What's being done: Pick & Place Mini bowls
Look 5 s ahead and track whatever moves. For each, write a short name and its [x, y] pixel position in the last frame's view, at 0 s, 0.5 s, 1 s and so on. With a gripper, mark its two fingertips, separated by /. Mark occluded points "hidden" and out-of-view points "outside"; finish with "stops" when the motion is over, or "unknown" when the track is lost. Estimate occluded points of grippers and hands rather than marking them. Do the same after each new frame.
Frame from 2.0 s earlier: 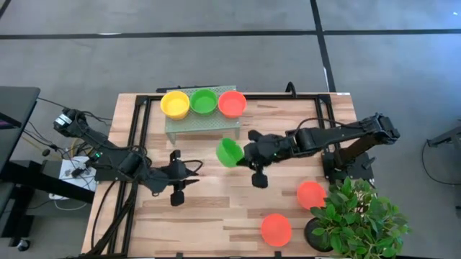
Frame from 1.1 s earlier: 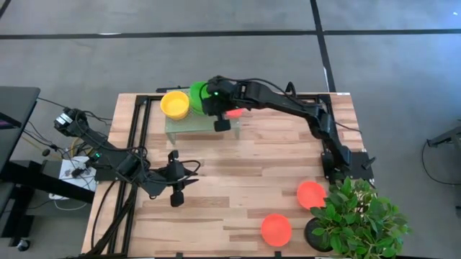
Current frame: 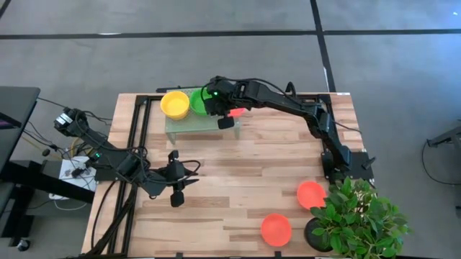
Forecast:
robot's left gripper: [198, 175]/[198, 179] [198, 175]/[198, 179] [198, 175]/[198, 179] [197, 174]/[197, 179] [197, 173]/[198, 177] [199, 166]/[200, 170] stops
robot's right gripper: [213, 107]/[212, 102] [223, 133]/[222, 128] [237, 150]/[237, 145] [254, 153]/[255, 148] [286, 182]/[289, 179] [300, 185]/[302, 182] [312, 185]/[313, 180] [313, 183]/[314, 178] [310, 183]/[311, 179] [314, 185]/[315, 182] [318, 188]/[319, 184]

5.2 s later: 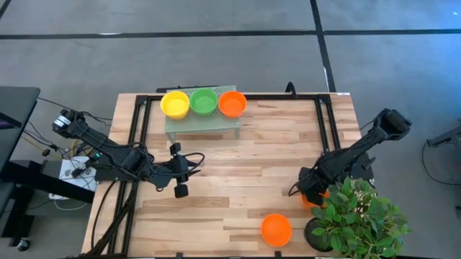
orange mini bowl: [315, 194] [300, 197] [256, 167] [245, 135] [234, 102] [233, 98] [233, 100] [232, 102] [231, 103] [233, 107] [231, 108]
robot's right gripper: [318, 188]/[319, 184] [305, 186]/[305, 186] [262, 158]/[262, 158] [254, 96]/[255, 96] [242, 93]/[242, 93] [245, 95]/[245, 95] [244, 95]/[245, 95] [242, 93]/[245, 92] [241, 96]/[242, 96] [242, 99]/[243, 98] [237, 101]/[239, 99]

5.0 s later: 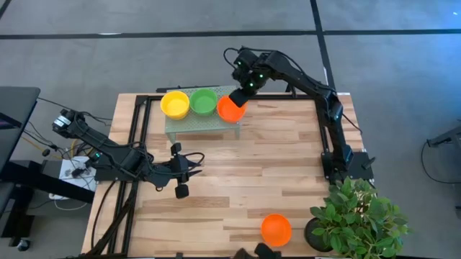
orange mini bowl: [276, 229] [276, 229] [276, 229] [276, 229] [276, 229] [276, 229] [277, 228] [277, 222] [246, 179] [245, 126] [241, 97]
robot's left gripper: [201, 166]/[202, 170] [201, 166]/[201, 170] [200, 166]/[200, 170] [200, 166]/[200, 170] [200, 164]/[201, 168] [202, 153]/[203, 157] [202, 149]/[203, 153] [202, 149]/[204, 153] [198, 145]/[200, 149] [193, 142]/[194, 146] [192, 137]/[193, 141]
robot's right gripper: [237, 101]/[239, 99] [244, 142]/[245, 138] [261, 190]/[260, 186] [277, 189]/[278, 186] [276, 207]/[277, 204] [280, 216]/[281, 213] [282, 219]/[283, 216] [280, 213]/[280, 212] [249, 171]/[249, 170] [252, 100]/[252, 100] [248, 91]/[248, 91]

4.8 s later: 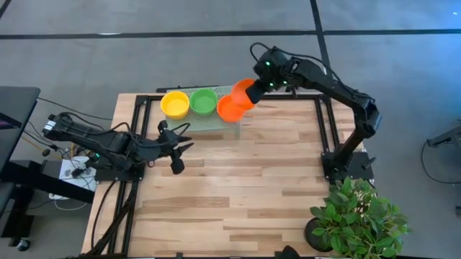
orange mini bowl: [245, 94] [235, 100] [236, 104] [234, 105] stops
robot's left gripper: [192, 139]/[194, 143] [192, 137]/[193, 141] [191, 137]/[193, 141] [191, 137]/[193, 141] [191, 137]/[193, 141] [178, 128]/[181, 132] [172, 138]/[173, 142] [172, 147]/[172, 151] [174, 147]/[174, 151] stops
robot's right gripper: [252, 89]/[252, 89] [242, 95]/[242, 95] [243, 99]/[243, 98] [242, 99]/[243, 97] [244, 96]/[246, 94] [250, 102]/[251, 98] [269, 122]/[270, 118] [287, 136]/[288, 132] [288, 143]/[288, 139] stops

